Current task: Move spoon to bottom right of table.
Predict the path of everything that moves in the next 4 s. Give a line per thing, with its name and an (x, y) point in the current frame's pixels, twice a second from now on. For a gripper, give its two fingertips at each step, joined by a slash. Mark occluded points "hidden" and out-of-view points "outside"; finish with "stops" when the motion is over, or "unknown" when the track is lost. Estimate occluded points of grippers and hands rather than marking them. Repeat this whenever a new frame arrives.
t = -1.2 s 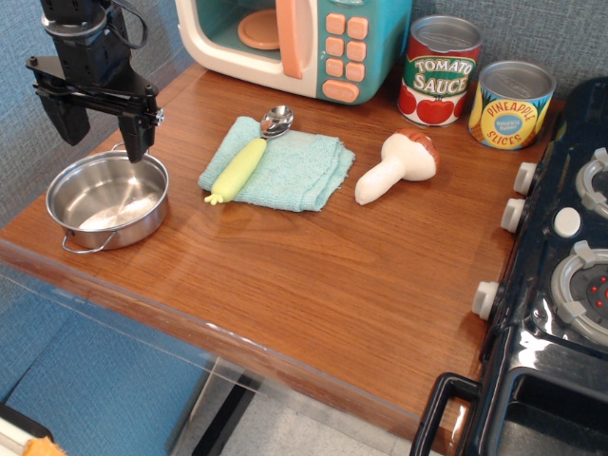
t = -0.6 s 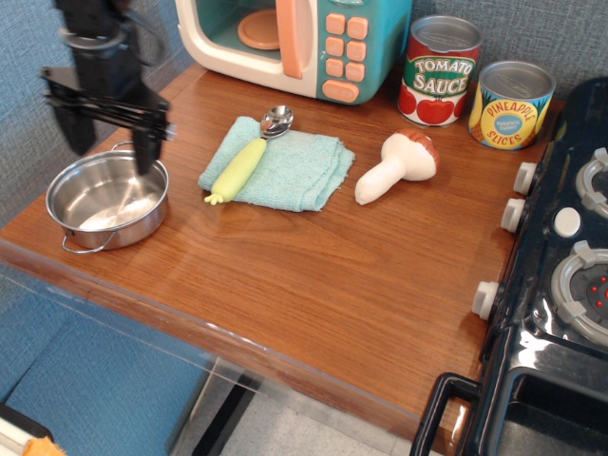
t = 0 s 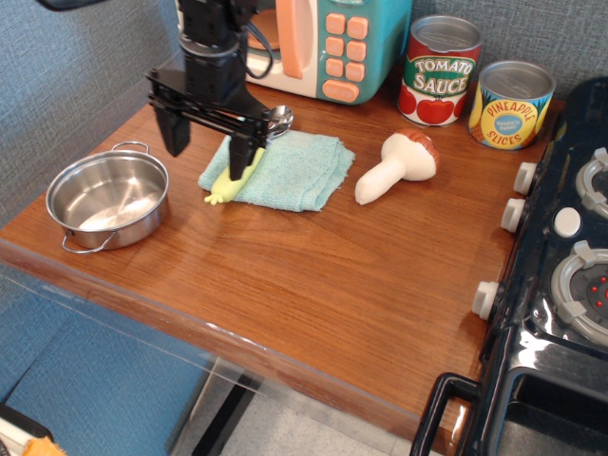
spoon with yellow-green handle: (250, 156) (251, 154) (259, 145) (266, 137) (327, 190) (385, 250) (381, 277) (381, 289) (382, 290)
black robot gripper: (176, 156)/(236, 180) (196, 169)/(253, 188) (212, 167)/(257, 183) (228, 165)/(260, 179) (283, 223)/(314, 241) (332, 285)/(369, 309) (319, 301)/(378, 335) (304, 283)/(376, 324) (294, 259)/(371, 302)

